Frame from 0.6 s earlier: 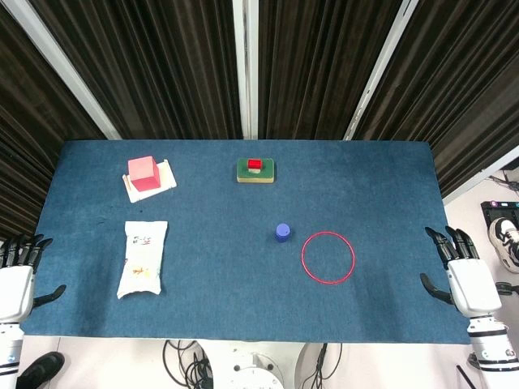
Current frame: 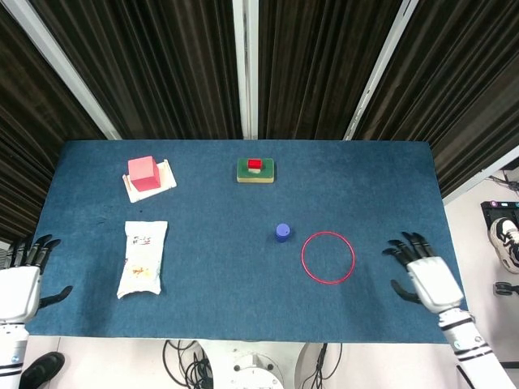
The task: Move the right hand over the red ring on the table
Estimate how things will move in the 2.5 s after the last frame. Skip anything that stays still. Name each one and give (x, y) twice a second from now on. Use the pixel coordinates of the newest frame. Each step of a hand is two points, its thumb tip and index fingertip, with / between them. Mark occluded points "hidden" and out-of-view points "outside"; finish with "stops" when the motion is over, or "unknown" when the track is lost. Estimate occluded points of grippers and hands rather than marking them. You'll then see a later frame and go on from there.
red ring: (328, 258) (328, 258) (328, 258) (327, 258) (328, 255) (316, 234)
right robot hand: (392, 281)/(384, 252) (355, 282)/(346, 268) (347, 278)/(342, 273) (345, 277)/(341, 273) (349, 274)/(345, 270) (337, 254)/(334, 248)

